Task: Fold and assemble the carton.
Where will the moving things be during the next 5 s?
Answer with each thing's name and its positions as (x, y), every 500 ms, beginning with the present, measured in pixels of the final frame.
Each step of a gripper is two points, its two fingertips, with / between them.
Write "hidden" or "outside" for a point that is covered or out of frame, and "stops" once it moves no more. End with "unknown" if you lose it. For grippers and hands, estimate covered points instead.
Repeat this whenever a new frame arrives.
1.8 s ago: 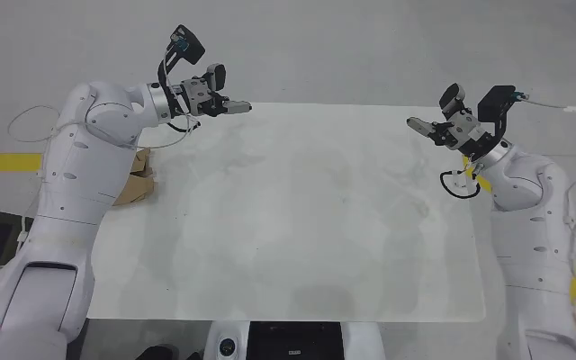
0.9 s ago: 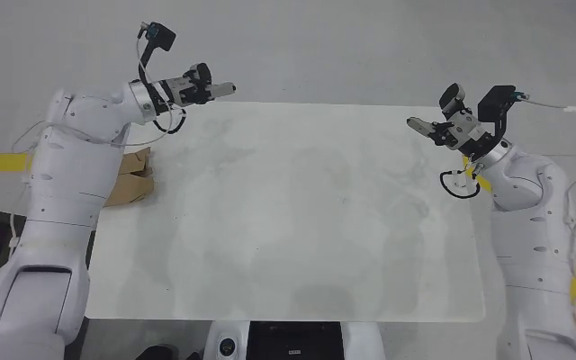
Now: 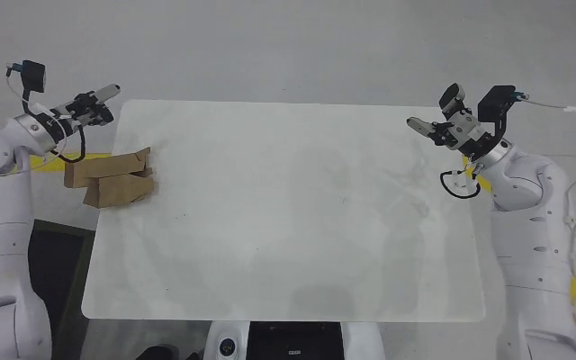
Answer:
brown cardboard carton: (115, 177) (115, 177) (115, 177) (115, 177) (120, 162) (155, 146) (208, 135) (258, 132) (286, 157) (284, 176) (285, 184)
robot's left gripper: (106, 109)/(116, 86) (52, 141)/(61, 107) (30, 178)/(45, 140) (63, 191)/(69, 151) (79, 164)/(80, 157) (76, 107)/(76, 107) (119, 62)/(119, 62) (235, 87)/(235, 87) (271, 110)/(271, 110) (275, 129)/(275, 129) (281, 135)/(281, 135)
robot's right gripper: (407, 123)/(443, 88) (407, 123)/(443, 88) (407, 123)/(443, 88) (407, 123)/(443, 88) (407, 123)/(443, 88) (407, 123)/(443, 88) (407, 123)/(443, 88) (407, 123)/(443, 88) (407, 123)/(442, 89) (359, 155)/(375, 122) (319, 185)/(315, 154)

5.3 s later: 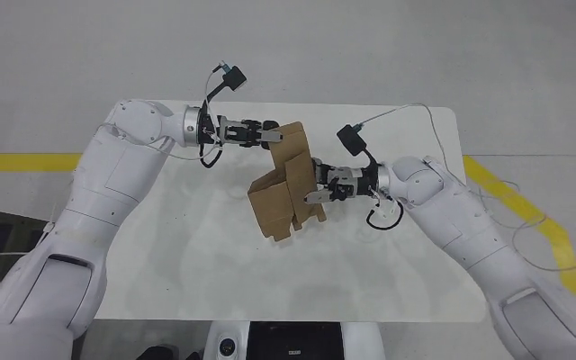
brown cardboard carton: (287, 185) (289, 191) (288, 188) (301, 156) (306, 137) (301, 136) (301, 139) (298, 155) (298, 177) (300, 192) (309, 181)
robot's left gripper: (283, 137)/(283, 137) (285, 141)/(285, 141) (274, 124)/(273, 126) (261, 124)/(267, 133) (272, 143)/(279, 157) (282, 150)/(288, 159) (283, 151)/(283, 152) (275, 181)/(276, 181) (274, 200)/(274, 200) (275, 204)/(275, 204) (270, 189)/(274, 194)
robot's right gripper: (308, 201)/(301, 169) (295, 198)/(292, 186) (293, 188)/(293, 188) (316, 151)/(316, 151) (312, 136)/(312, 136) (308, 134)/(308, 134) (318, 130)/(313, 127) (335, 165)/(328, 148) (338, 194)/(326, 175) (322, 199)/(317, 192) (326, 184)/(326, 183)

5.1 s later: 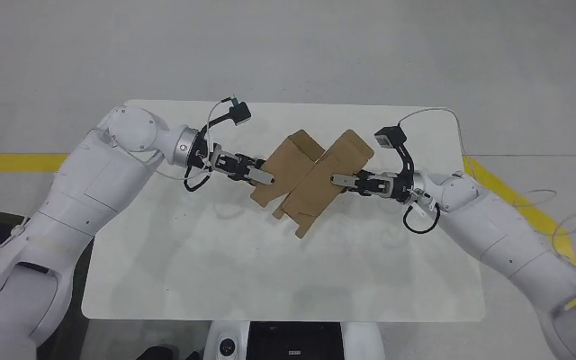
brown cardboard carton: (311, 178) (321, 154) (322, 143) (317, 145) (316, 147) (315, 148) (314, 149) (311, 149) (302, 153) (292, 169) (294, 177)
robot's left gripper: (267, 175)/(272, 181) (276, 159)/(287, 155) (274, 155)/(283, 146) (274, 147)/(283, 133) (277, 146)/(285, 134) (274, 152)/(284, 146) (275, 151)/(281, 148) (277, 147)/(278, 147) (274, 146)/(274, 146) (278, 165)/(278, 165) (280, 174)/(280, 174)
robot's right gripper: (330, 178)/(330, 178) (336, 155)/(336, 155) (337, 149)/(337, 149) (331, 151)/(331, 151) (326, 156)/(326, 156) (328, 156)/(328, 156) (328, 157)/(328, 157) (327, 158)/(326, 158) (362, 156)/(358, 145) (330, 178)/(321, 158) (321, 167)/(319, 157)

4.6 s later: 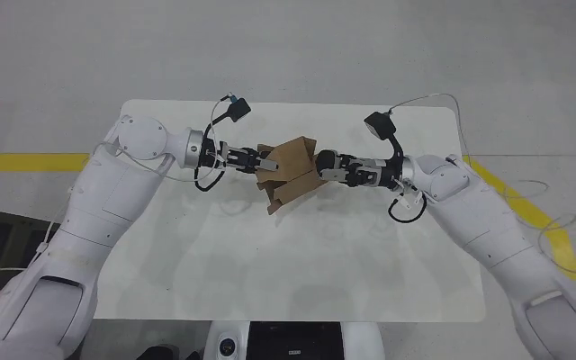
robot's left gripper: (278, 167)/(278, 167) (280, 175)/(281, 175) (281, 176)/(282, 177) (279, 178)/(279, 178) (279, 179)/(279, 179) (277, 179)/(278, 179) (276, 179)/(276, 179) (276, 179)/(276, 179) (276, 179)/(276, 179) (278, 179)/(278, 179) (273, 173)/(273, 173)
robot's right gripper: (323, 176)/(316, 161) (318, 167)/(317, 158) (305, 173)/(304, 165) (297, 176)/(295, 171) (295, 174)/(294, 171) (296, 173)/(294, 169) (302, 170)/(298, 163) (299, 169)/(296, 164) (301, 173)/(298, 167) (307, 175)/(302, 167) (321, 163)/(318, 155)

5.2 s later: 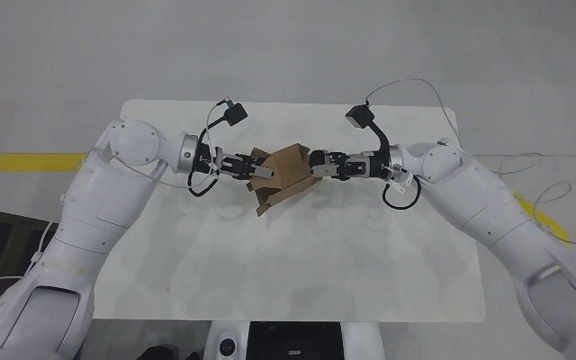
brown cardboard carton: (283, 175) (285, 181) (288, 183) (294, 182) (300, 181) (300, 178) (299, 167) (292, 177) (300, 173) (291, 190) (284, 202)
robot's left gripper: (274, 174)/(274, 174) (277, 179)/(277, 179) (277, 179)/(278, 179) (275, 181)/(276, 181) (275, 181)/(276, 181) (269, 173)/(274, 173) (272, 174)/(271, 170) (277, 171)/(282, 168) (271, 162)/(275, 157) stops
robot's right gripper: (315, 172)/(310, 162) (306, 170)/(304, 164) (294, 178)/(292, 172) (295, 173)/(294, 171) (294, 173)/(294, 173) (296, 170)/(296, 170) (291, 160)/(291, 160) (281, 169)/(281, 169) (293, 162)/(293, 162) (287, 187)/(287, 187) (280, 196)/(280, 196)

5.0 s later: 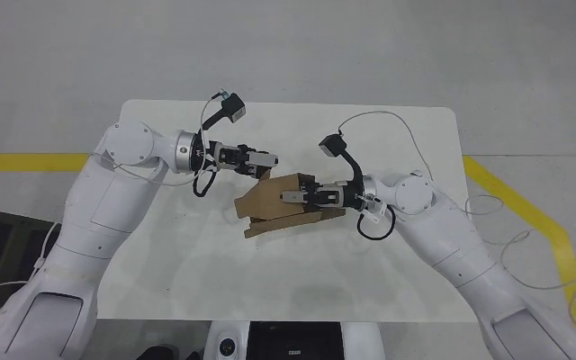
brown cardboard carton: (284, 202) (293, 184) (298, 166) (300, 148) (303, 150) (321, 157) (317, 161) (307, 164) (301, 167) (315, 145) (305, 155)
robot's left gripper: (271, 166)/(276, 160) (262, 157)/(269, 152) (269, 163)/(276, 158) (275, 169)/(281, 165) (268, 163)/(275, 158) (249, 157)/(266, 156) (251, 162)/(275, 168) (257, 159)/(279, 164) (256, 156)/(277, 159) (251, 161)/(274, 164) (253, 165)/(276, 170)
robot's right gripper: (280, 196)/(280, 196) (296, 170)/(296, 170) (293, 158)/(293, 158) (296, 139)/(297, 139) (301, 140)/(301, 140) (324, 147)/(324, 147) (319, 154)/(318, 153) (304, 159)/(304, 159) (298, 166)/(298, 166) (318, 141)/(318, 141) (303, 153)/(303, 153)

